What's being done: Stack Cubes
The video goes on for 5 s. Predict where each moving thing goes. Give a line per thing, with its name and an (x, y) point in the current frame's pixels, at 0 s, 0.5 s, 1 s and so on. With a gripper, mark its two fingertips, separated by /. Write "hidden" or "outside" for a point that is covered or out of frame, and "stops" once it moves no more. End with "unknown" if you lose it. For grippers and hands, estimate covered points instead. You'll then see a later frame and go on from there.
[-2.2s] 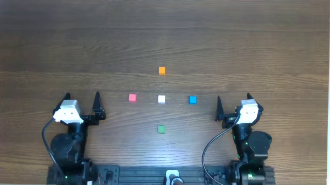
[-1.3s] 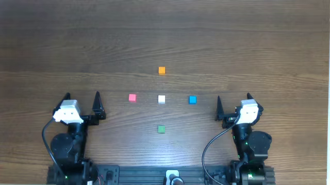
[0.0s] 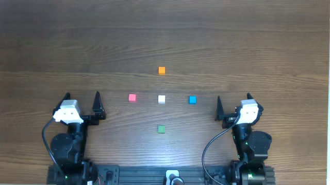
left gripper: (68, 93)/(97, 91) (76, 93)/(104, 93) (84, 92)/(110, 95) (103, 86)/(129, 87) (112, 89)/(139, 89) (119, 94)/(145, 95) (122, 97)/(144, 97) (125, 98)/(140, 98) (128, 98)/(137, 98) (136, 94)/(144, 94) (148, 90)/(156, 90)

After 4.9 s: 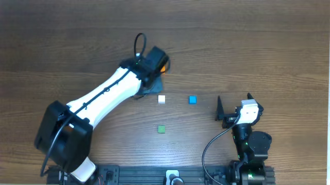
left gripper: (146, 89)/(154, 89) (157, 95)/(166, 95) (158, 95)/(167, 95) (158, 96)/(166, 96) (158, 97)/(166, 97) (158, 98)/(166, 98) (158, 97)/(166, 97) (157, 90)/(166, 90) (157, 73)/(166, 73) (156, 68)/(166, 68) (157, 71)/(167, 71)

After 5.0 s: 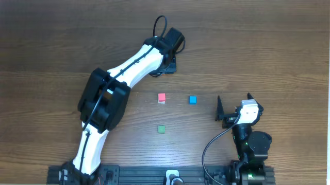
left gripper: (157, 71)/(167, 71) (157, 80)/(167, 80) (158, 90)/(167, 89) (159, 97)/(167, 96) (158, 95)/(167, 94) (158, 96)/(167, 95) (158, 96)/(167, 95) (158, 96)/(167, 95) (158, 96)/(167, 95) (158, 96)/(167, 95) (155, 94)/(169, 93)

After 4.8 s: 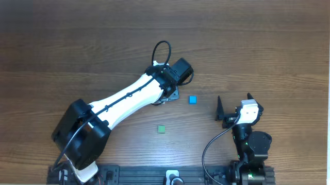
left gripper: (158, 96)/(167, 95) (151, 91)/(173, 89) (122, 88)/(147, 88) (94, 85)/(122, 87) (74, 85)/(103, 88) (78, 91)/(106, 93) stops
right gripper: (219, 96)/(249, 93) (219, 96)/(249, 93) (219, 96)/(249, 93) (219, 96)/(249, 93) (219, 96)/(249, 93) (219, 96)/(249, 93) (219, 96)/(249, 93) (219, 95)/(248, 92) (209, 99)/(238, 96) (183, 109)/(212, 107) (158, 123)/(185, 121)

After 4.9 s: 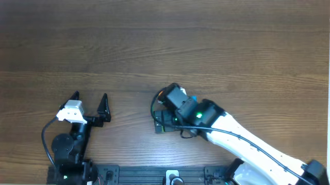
right gripper: (159, 122)/(188, 120) (151, 127)/(176, 126) (151, 129)/(170, 129) (154, 129)/(168, 129) (156, 129)/(166, 129) (157, 129)/(166, 129) (157, 129)/(166, 129) (157, 129)/(166, 129) (158, 119)/(166, 119) (158, 106)/(166, 106) (157, 94)/(166, 94)

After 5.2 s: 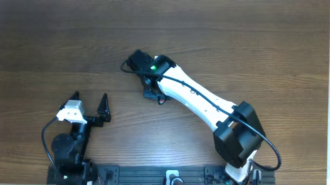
right gripper: (157, 93)/(166, 93) (158, 92)/(167, 92) (158, 92)/(167, 92) (158, 92)/(167, 92) (158, 92)/(167, 92) (157, 92)/(167, 92) (152, 92)/(171, 92) (155, 89)/(181, 89) (181, 81)/(209, 82) (182, 98)/(208, 99) (180, 99)/(206, 101)

